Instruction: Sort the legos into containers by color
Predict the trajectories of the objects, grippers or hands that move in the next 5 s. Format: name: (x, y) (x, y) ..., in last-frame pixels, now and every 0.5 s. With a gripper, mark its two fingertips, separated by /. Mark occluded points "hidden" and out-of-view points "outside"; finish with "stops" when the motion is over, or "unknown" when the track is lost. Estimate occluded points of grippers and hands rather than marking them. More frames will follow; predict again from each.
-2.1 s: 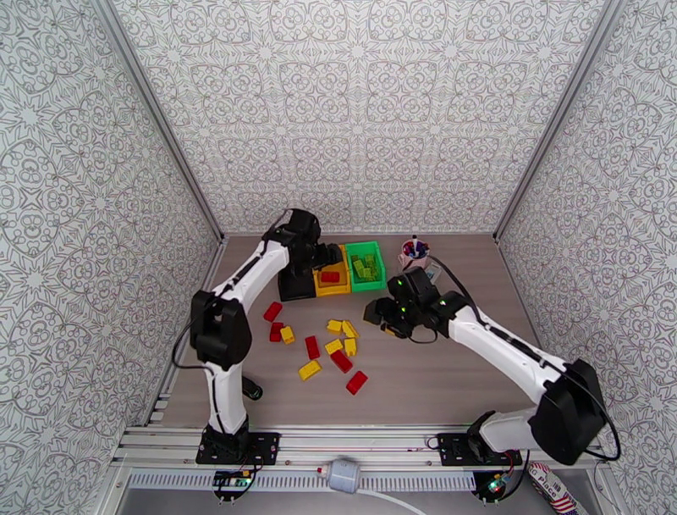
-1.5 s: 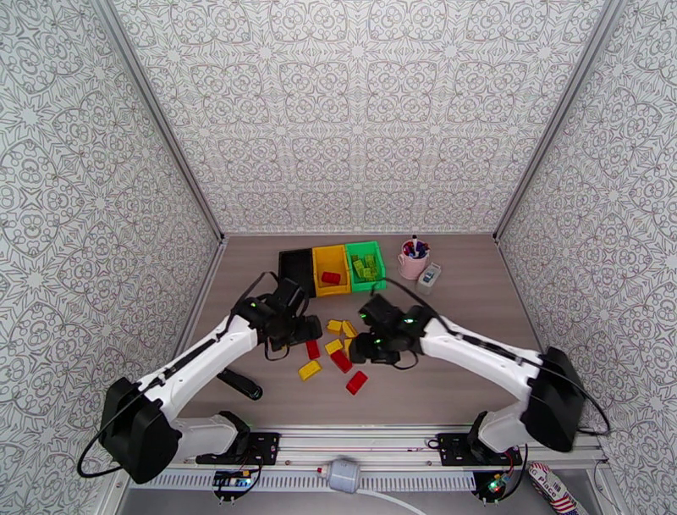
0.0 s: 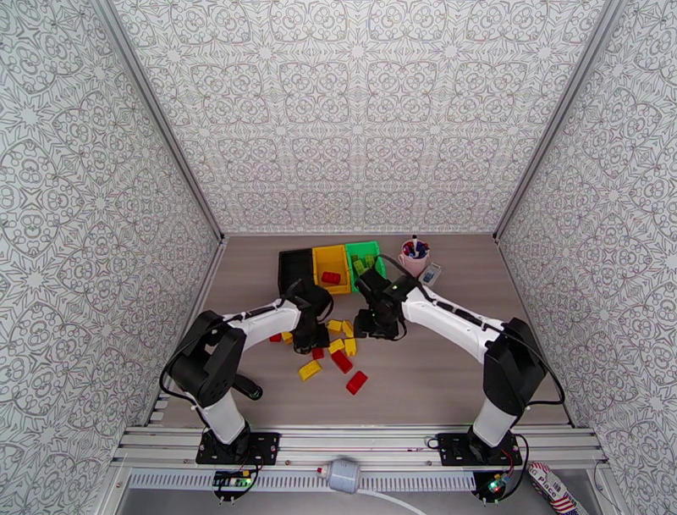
red lego brick: (316, 349) (319, 327) (326, 307) (333, 289) (336, 282) stops
small yellow lego brick: (288, 335) (288, 335) (288, 335) (288, 335) (288, 335) (288, 335) (288, 335) (288, 335) hidden (288, 321) (287, 318)
left gripper: (310, 349)/(324, 346) (312, 328)/(325, 324) (307, 309)/(325, 302) (302, 290)/(324, 280) (292, 300)/(316, 288) (279, 329)/(304, 316) (267, 358)/(291, 343) (266, 360)/(292, 346) (265, 351)/(293, 340) (263, 345)/(290, 336) (269, 338)/(284, 332)
right gripper: (358, 336)/(381, 337) (353, 326)/(376, 331) (357, 320)/(379, 327) (363, 315)/(386, 323) (362, 316)/(384, 324) (355, 320)/(377, 328) (348, 325)/(371, 332) (347, 325)/(369, 331) (346, 323)/(368, 329) (347, 322)/(369, 329) (351, 325)/(373, 333)

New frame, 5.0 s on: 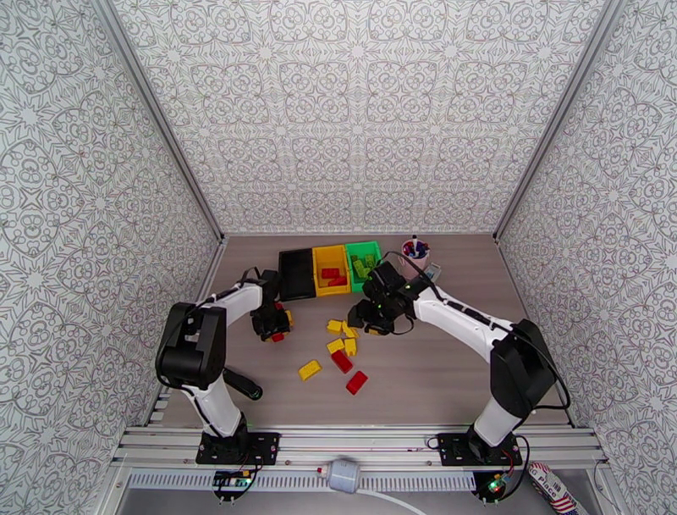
red lego brick: (276, 333) (295, 319) (315, 294) (335, 270) (338, 265) stops
red lego brick: (342, 361) (342, 361) (342, 361) (342, 361) (342, 361) (342, 361) (342, 361) (346, 344) (352, 323) (349, 290) (333, 267)
left gripper: (269, 338)/(284, 332) (289, 323)/(303, 318) (295, 305)/(314, 298) (301, 287)/(325, 277) (292, 324)/(315, 312) (275, 341)/(298, 326) (269, 347)/(292, 329) (280, 336)/(302, 318) (293, 321)/(316, 303) (300, 298)/(323, 278) (271, 289)/(295, 270)
right gripper: (351, 325)/(373, 333) (360, 329)/(382, 336) (365, 331)/(388, 339) (370, 334)/(394, 343) (351, 364)/(378, 367) (337, 368)/(362, 363) (332, 366)/(354, 358) (337, 347)/(356, 342) (344, 324)/(360, 322) (343, 289)/(357, 292) (331, 258)/(344, 268)

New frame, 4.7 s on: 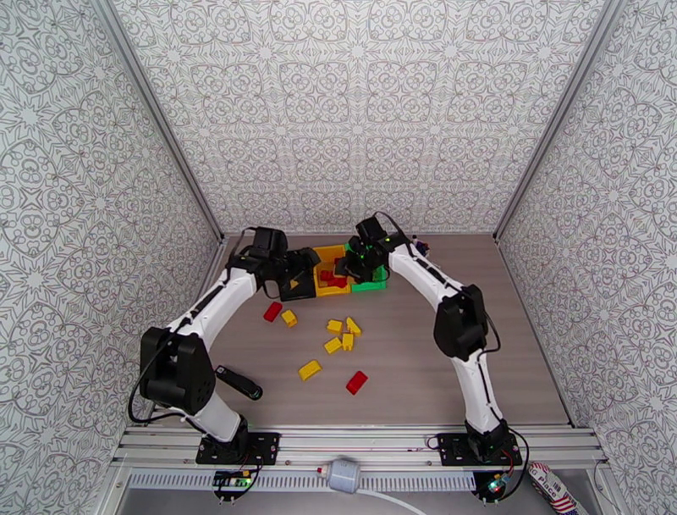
red lego brick: (342, 269) (327, 266) stops
red lego brick: (273, 312) (273, 312) (273, 312) (273, 312) (272, 312) (270, 311) (272, 317) (286, 319) (308, 278) (333, 266) (333, 266)
left gripper: (293, 285)/(316, 266) (257, 291)/(281, 272) (252, 313)/(276, 298) (254, 319)/(280, 309) (254, 321)/(281, 313) (256, 320)/(280, 313) (264, 322)/(280, 318) (279, 323)/(293, 318) (301, 283)/(317, 276) (307, 256)/(330, 245) (313, 324)/(338, 320)
right gripper: (336, 270)/(349, 274) (327, 250)/(341, 264) (338, 275)/(356, 285) (348, 299)/(366, 309) (350, 303)/(368, 312) (349, 303)/(367, 313) (351, 309)/(369, 318) (362, 323)/(380, 333) (373, 336)/(391, 345) (381, 341)/(400, 351) (387, 358)/(408, 370)

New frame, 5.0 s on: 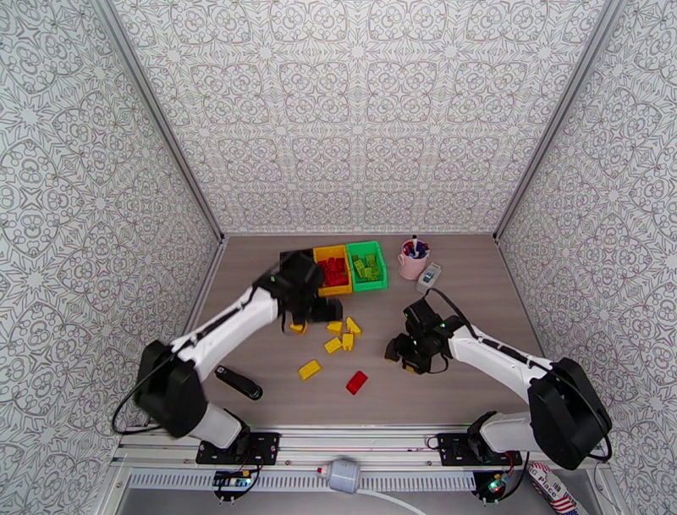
red lego brick: (357, 383) hidden (355, 384) (358, 379) (350, 339) (343, 300) (335, 260) stops
left gripper: (313, 324)/(338, 320) (335, 378)/(358, 392) (348, 383)/(363, 391) (351, 377)/(364, 385) (334, 344)/(350, 347) (317, 312)/(337, 310) (299, 279)/(324, 272) (277, 318)/(300, 309) (285, 328)/(304, 314) (292, 335)/(306, 319) (292, 329)/(303, 317)
right gripper: (387, 358)/(408, 370) (402, 383)/(426, 396) (409, 392)/(434, 407) (409, 393)/(434, 408) (398, 374)/(421, 386) (386, 354)/(409, 365) (374, 335)/(397, 343) (357, 332)/(379, 337) (361, 336)/(384, 337) (365, 340)/(388, 338) (365, 341)/(388, 339)

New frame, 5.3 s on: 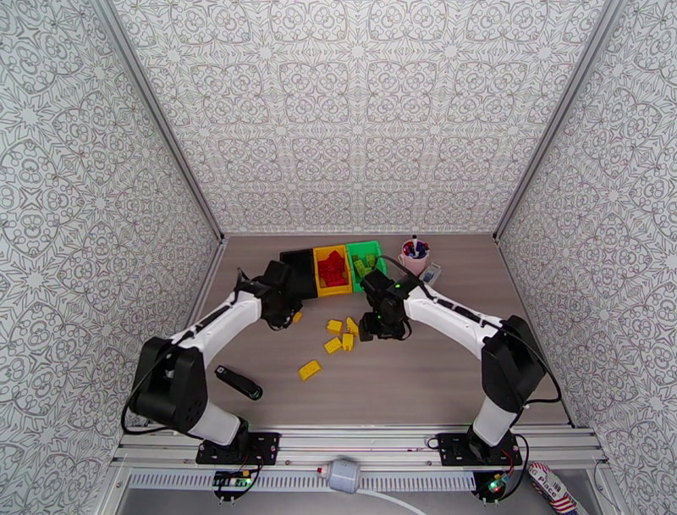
small yellow lego brick: (294, 316) (285, 257) (296, 268) stops
long yellow lego brick: (310, 370) (310, 370) (310, 370) (310, 370) (310, 370) (310, 370) (311, 372) (314, 375) (312, 365) (301, 325) (301, 307)
left gripper: (290, 321)/(299, 310) (280, 263)/(290, 252) (279, 267)/(301, 251) (289, 314)/(313, 303) (299, 364)/(323, 357) (300, 371)/(325, 365) (301, 375)/(328, 370) (305, 381)/(329, 379) (305, 366)/(320, 366) (295, 332)/(309, 328) (295, 337)/(312, 331)
right gripper: (363, 339)/(386, 337) (359, 332)/(382, 330) (366, 340)/(389, 340) (361, 342)/(385, 342) (361, 347)/(385, 350) (363, 348)/(389, 352) (364, 354)/(389, 358) (364, 354)/(389, 358) (363, 356)/(388, 359) (363, 353)/(388, 356) (358, 344)/(382, 346)

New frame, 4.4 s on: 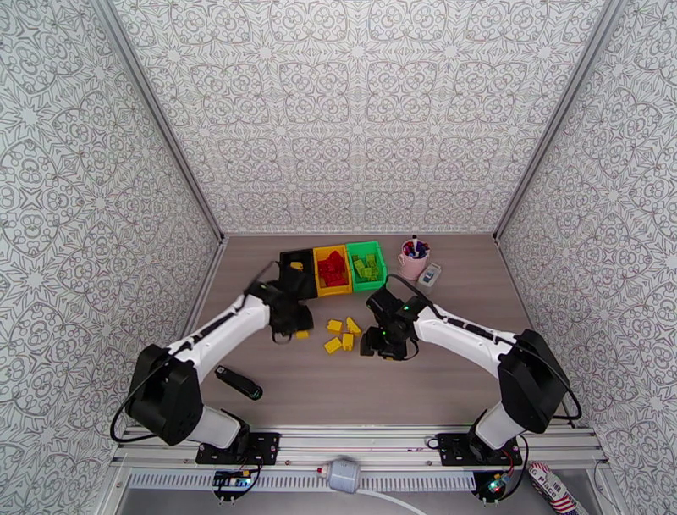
long yellow lego brick: (301, 329) (301, 311) (300, 293) (299, 276) stops
long yellow lego brick: (353, 326) (353, 326) (353, 326) (353, 326) (353, 326) (356, 327) (345, 314) (324, 293) (303, 271) (299, 283) (299, 287)
left gripper: (295, 331)/(309, 327) (295, 336)/(312, 330) (294, 341)/(315, 333) (294, 346)/(317, 336) (293, 350)/(317, 339) (293, 351)/(316, 340) (288, 340)/(309, 325) (281, 321)/(298, 300) (273, 302)/(286, 274) (269, 312)/(287, 285) (293, 325)/(318, 312)
right gripper: (364, 355)/(389, 358) (359, 346)/(384, 348) (354, 337)/(378, 338) (349, 327)/(372, 327) (345, 326)/(368, 324) (349, 325)/(365, 323) (341, 310)/(353, 311) (323, 284)/(335, 290) (304, 258)/(317, 270) (305, 253)/(319, 267) (330, 270)/(350, 280)

